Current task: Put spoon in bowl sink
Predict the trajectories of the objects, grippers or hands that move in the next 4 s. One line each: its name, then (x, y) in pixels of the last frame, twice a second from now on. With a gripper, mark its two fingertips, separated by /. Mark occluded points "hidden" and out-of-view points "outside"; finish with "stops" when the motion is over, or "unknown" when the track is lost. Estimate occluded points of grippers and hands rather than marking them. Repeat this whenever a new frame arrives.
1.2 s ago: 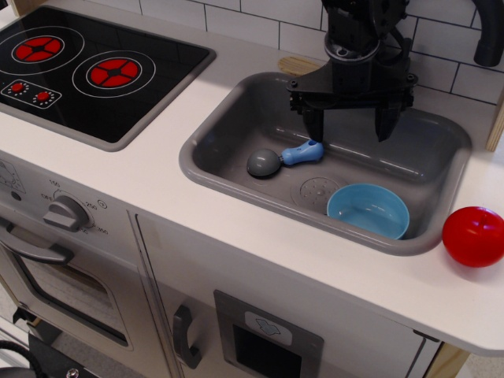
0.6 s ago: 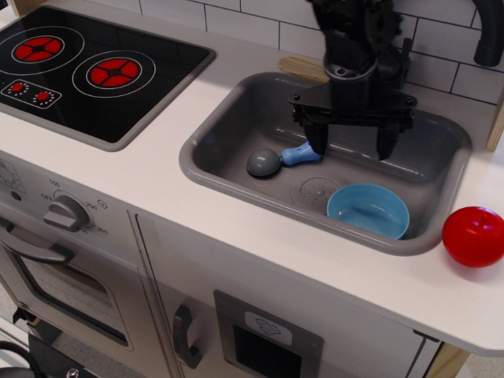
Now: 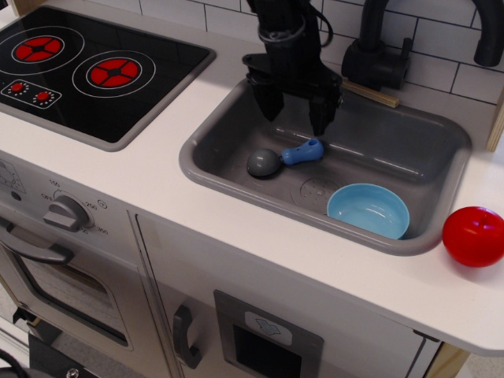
gray spoon with blue handle: (284, 158) (284, 158) (284, 159) (282, 161) (287, 155) (306, 134) (368, 149) (379, 175) (389, 190)
black robot gripper: (271, 120)/(319, 135) (280, 125)/(323, 144) (278, 135)/(317, 157) (279, 149)/(306, 167) (287, 149)/(309, 158) (301, 128)/(328, 135) (357, 142)/(387, 147) (368, 166)/(400, 173) (378, 180)/(411, 187)

